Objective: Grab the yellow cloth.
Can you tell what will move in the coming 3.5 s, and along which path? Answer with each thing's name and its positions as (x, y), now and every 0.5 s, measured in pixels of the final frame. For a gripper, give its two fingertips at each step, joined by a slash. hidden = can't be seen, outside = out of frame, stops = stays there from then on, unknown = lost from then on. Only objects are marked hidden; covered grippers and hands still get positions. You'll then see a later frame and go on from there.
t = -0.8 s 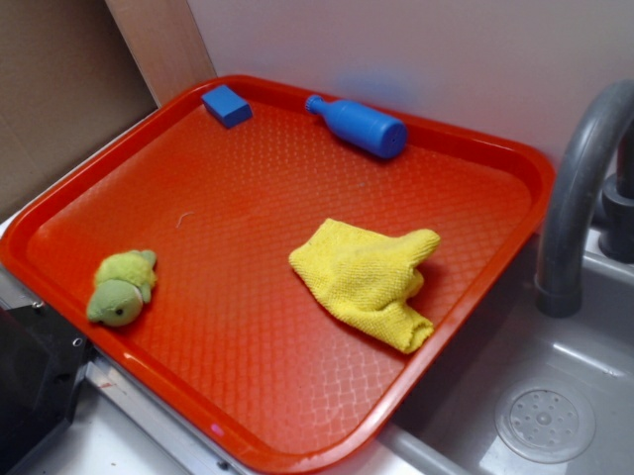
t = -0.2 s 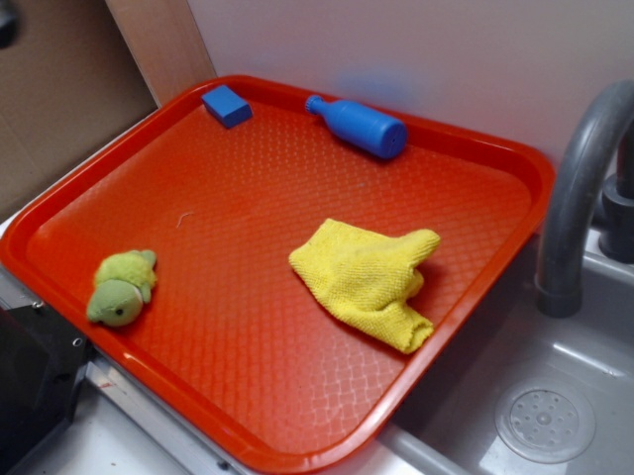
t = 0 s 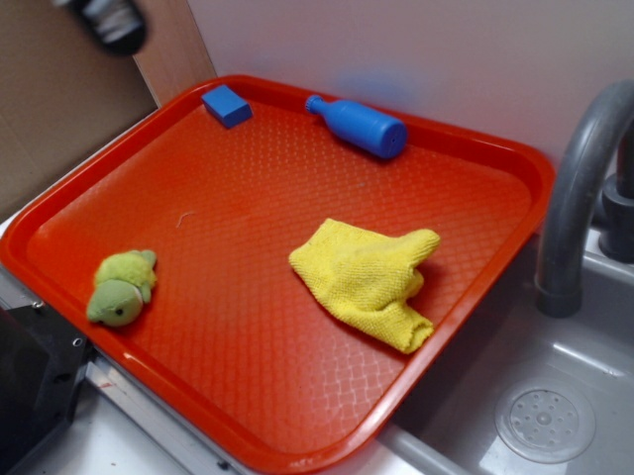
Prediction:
yellow cloth: (365, 281) (365, 281) (367, 281) (373, 282) (378, 283) (364, 263) (248, 133) (133, 65)
black robot gripper: (130, 48)/(139, 0) (254, 69)/(266, 3) (337, 122)/(352, 45) (361, 224)/(377, 146) (384, 326)/(402, 246) (372, 290)/(383, 247) (269, 150)/(277, 127) (170, 64)/(176, 44)

